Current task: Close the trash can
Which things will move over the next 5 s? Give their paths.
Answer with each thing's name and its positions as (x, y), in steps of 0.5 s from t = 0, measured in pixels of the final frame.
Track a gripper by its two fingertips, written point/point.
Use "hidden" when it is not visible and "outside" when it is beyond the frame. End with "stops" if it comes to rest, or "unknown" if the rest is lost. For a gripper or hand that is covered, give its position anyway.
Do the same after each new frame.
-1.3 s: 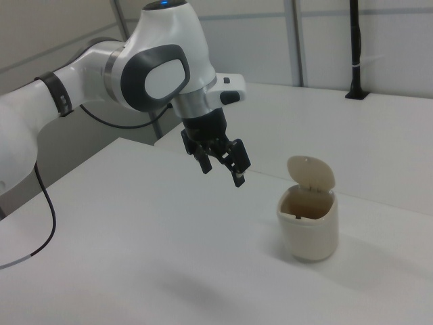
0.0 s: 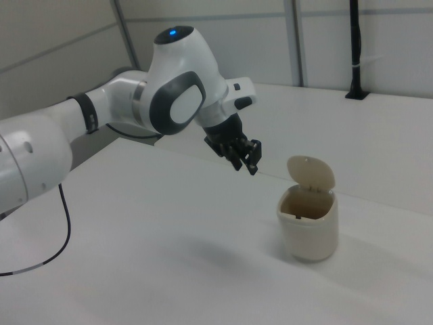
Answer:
cream trash can lid: (311, 173) (311, 173) (311, 173) (311, 175) (310, 179) (308, 186) (307, 197) (306, 201) stops
gripper: (257, 171)/(242, 168) (279, 137)/(268, 135) (300, 135)/(298, 134) (320, 148)/(319, 148) (320, 162)/(320, 162) (312, 183)/(311, 183) (307, 200)/(306, 200) (305, 211)/(304, 211) (305, 212)/(304, 212) (302, 192)/(300, 192) (290, 161)/(279, 159)

